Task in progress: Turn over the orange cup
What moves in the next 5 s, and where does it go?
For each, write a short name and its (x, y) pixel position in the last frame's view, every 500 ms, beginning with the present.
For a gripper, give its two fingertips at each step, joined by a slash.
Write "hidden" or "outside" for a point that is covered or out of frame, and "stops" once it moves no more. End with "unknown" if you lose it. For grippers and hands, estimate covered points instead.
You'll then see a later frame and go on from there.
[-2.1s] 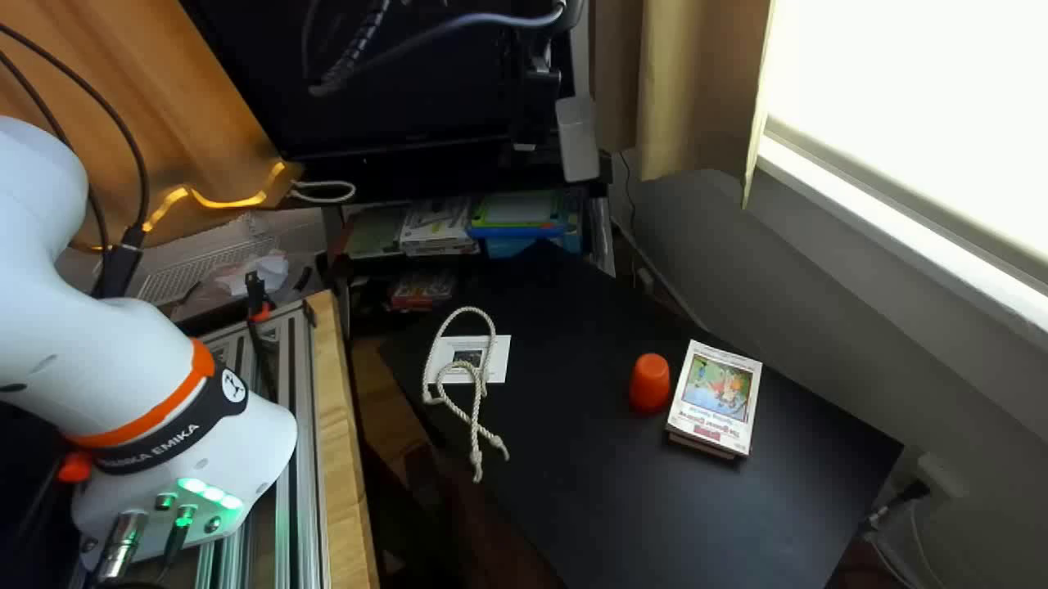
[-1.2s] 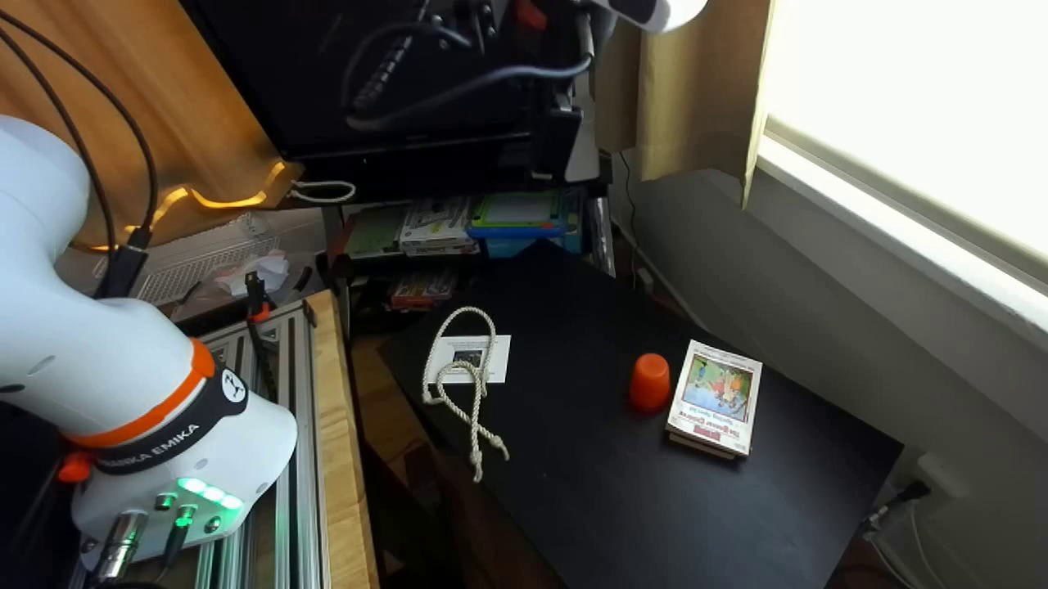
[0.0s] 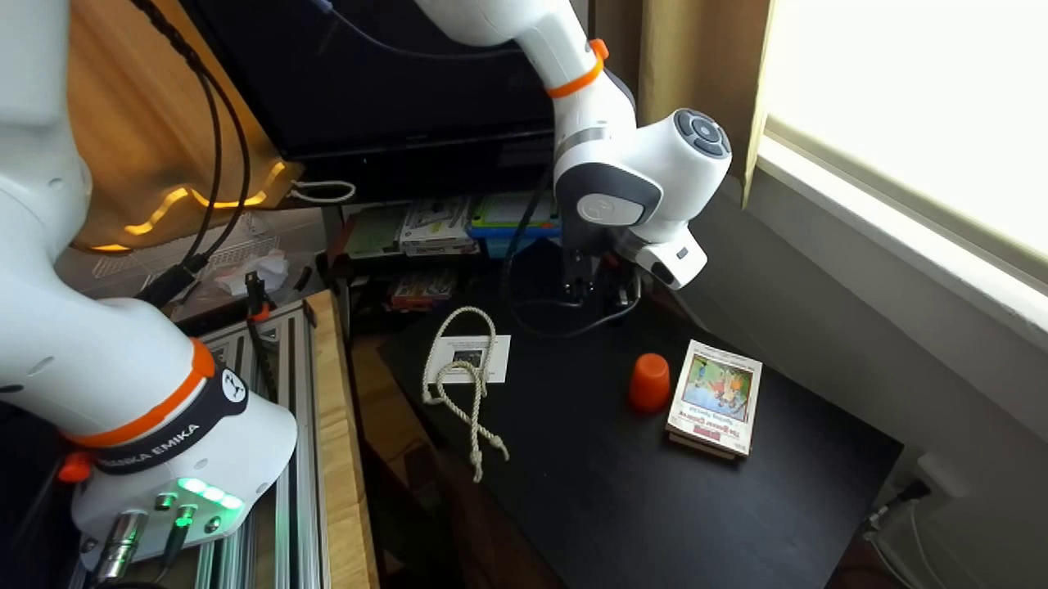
gripper: (602, 323)/(598, 278) (616, 332)/(612, 289) (629, 365)/(627, 324) (646, 383)/(644, 342) (655, 390)/(655, 348) (654, 397)/(657, 355) (650, 398)/(657, 356) (643, 398)/(653, 357) (647, 401)/(658, 360) (645, 399)/(655, 366) (637, 386)/(647, 356)

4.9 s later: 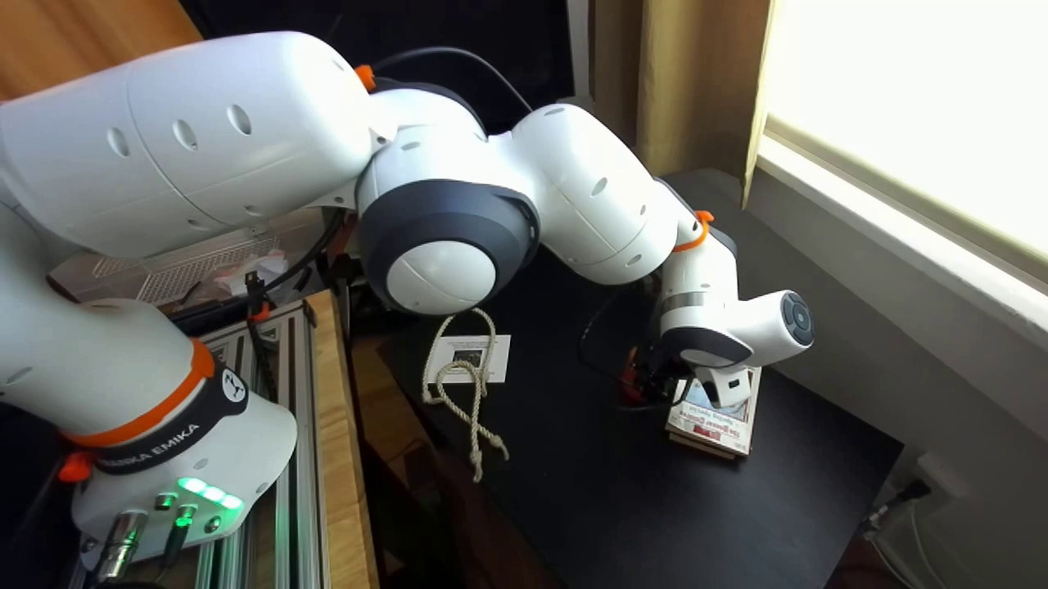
orange cup: (640, 376) (641, 356) (649, 349) (651, 348) (653, 347) (660, 357) (660, 366) (648, 365) (648, 362) (656, 360) (661, 359)
gripper: (639, 390)/(649, 359) (635, 365)/(645, 339) (649, 361)/(658, 337) (643, 356)/(653, 333) (647, 354)/(657, 332) (655, 363)/(665, 340) (656, 376)/(665, 352) (651, 378)/(661, 349) (657, 379)/(666, 349) (669, 378)/(675, 346) (678, 377)/(681, 341)

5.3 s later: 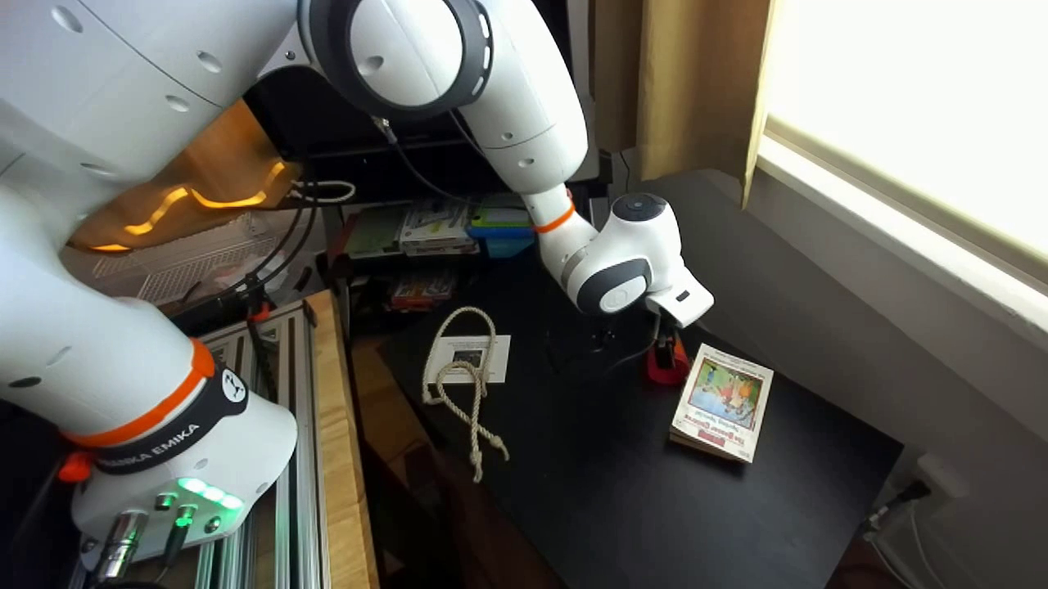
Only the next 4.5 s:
orange cup: (665, 358) (668, 358) (670, 358) (670, 358) (669, 354) (668, 349) (653, 350) (635, 351) stops
gripper: (671, 365)/(671, 327) (661, 367)/(661, 325) (657, 375)/(656, 333) (659, 377)/(656, 335) (667, 367)/(664, 338) (673, 342)/(672, 333) (654, 344)/(653, 341) (630, 346)/(627, 337) (628, 345)/(619, 318) (633, 332)/(622, 299)

